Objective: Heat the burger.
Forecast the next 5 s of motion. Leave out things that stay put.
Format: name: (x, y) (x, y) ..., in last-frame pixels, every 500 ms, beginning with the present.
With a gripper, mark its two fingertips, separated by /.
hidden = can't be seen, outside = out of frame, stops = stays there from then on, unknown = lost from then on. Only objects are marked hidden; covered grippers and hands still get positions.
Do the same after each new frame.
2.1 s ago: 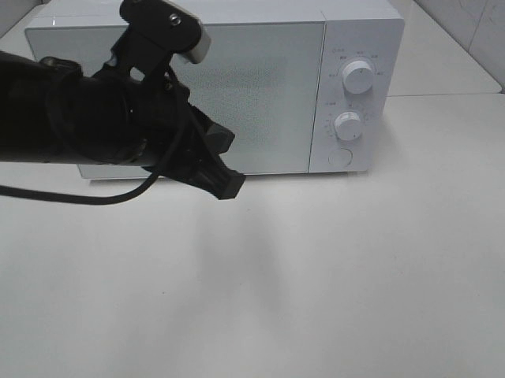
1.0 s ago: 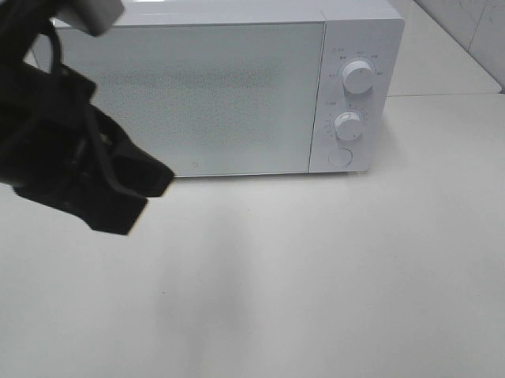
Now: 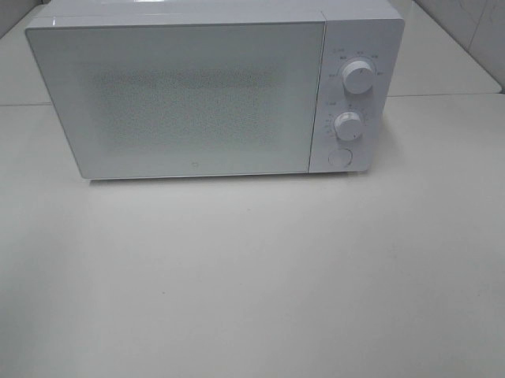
right gripper: outside outside outside outside outside outside (423, 136)/(439, 96) (400, 138)/(422, 107) (362, 140)/(395, 125) (331, 139)/(372, 137) (327, 123)/(369, 123)

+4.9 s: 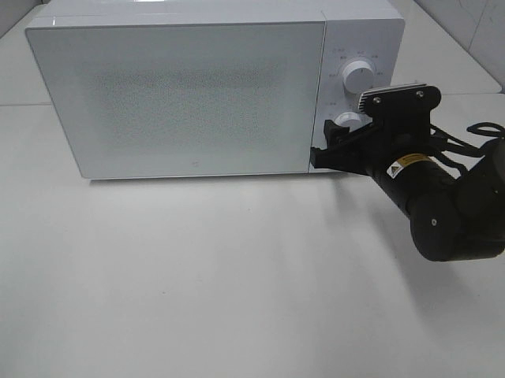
right gripper: (327, 124)/(369, 124) (327, 121)/(368, 121) (330, 124)/(365, 124) (332, 125)/(362, 128) (335, 121)/(359, 132) (338, 117)/(356, 136) (345, 112)/(348, 141) (347, 114)/(350, 157) (324, 133)/(339, 160) (286, 164)/(317, 150) (361, 169)/(378, 143)

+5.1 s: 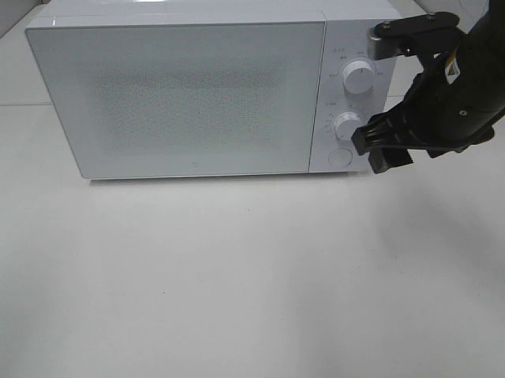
right gripper: (377, 169)/(398, 148) (448, 184)/(475, 162) outside outside outside outside outside outside outside outside outside

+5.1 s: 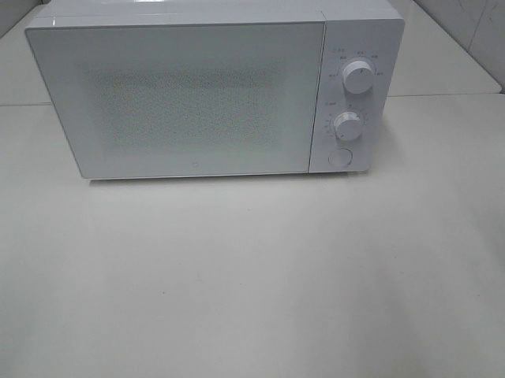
white microwave door: (185, 101) (185, 101) (185, 101) (185, 101) (185, 101) (185, 101) (185, 101) (185, 101) (185, 101) (185, 104) (154, 158)
right gripper: outside outside outside (321, 179)/(325, 181) (329, 166)/(332, 170) (334, 157)/(336, 162) (344, 154)/(346, 159) (338, 155)/(339, 160) (331, 157)/(332, 161) stops

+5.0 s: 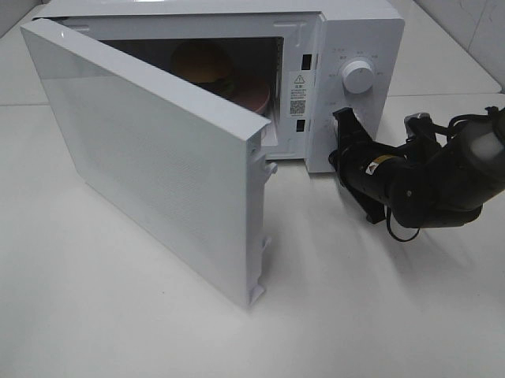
white microwave door: (154, 158) (120, 184) (109, 192) stops
right gripper: (331, 156)/(332, 161) (331, 168)/(333, 172) (297, 169)/(301, 165) (371, 211)/(395, 213) (389, 204)/(412, 195) (426, 192)/(446, 182) (462, 171)/(483, 172) (371, 165)/(403, 158) (267, 174)/(302, 164) (220, 167)/(254, 160) (189, 147)/(223, 146)

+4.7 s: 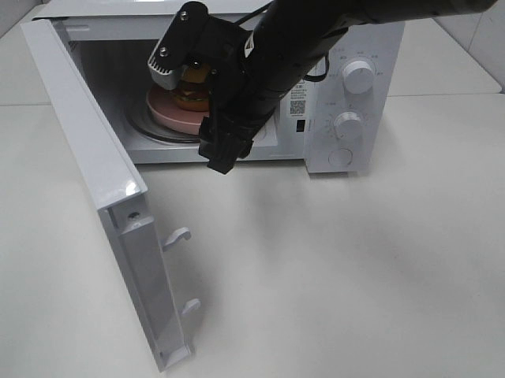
pink plate: (208, 102) (208, 102) (208, 102) (208, 102) (208, 102) (208, 102) (208, 103) (210, 105) (214, 106) (212, 115) (211, 110)
burger: (202, 76) (202, 76) (202, 76) (202, 76) (202, 76) (202, 76) (202, 76) (204, 77) (209, 78) (206, 87) (205, 81)
right gripper: (210, 160)/(243, 152) (195, 149)/(228, 149) (203, 152)/(235, 156) (203, 155)/(235, 162) (204, 156)/(236, 163) (208, 156)/(239, 163) (214, 150)/(238, 155) (216, 140)/(229, 143) (217, 139)/(225, 141) (215, 146)/(223, 148) (215, 141)/(222, 143)

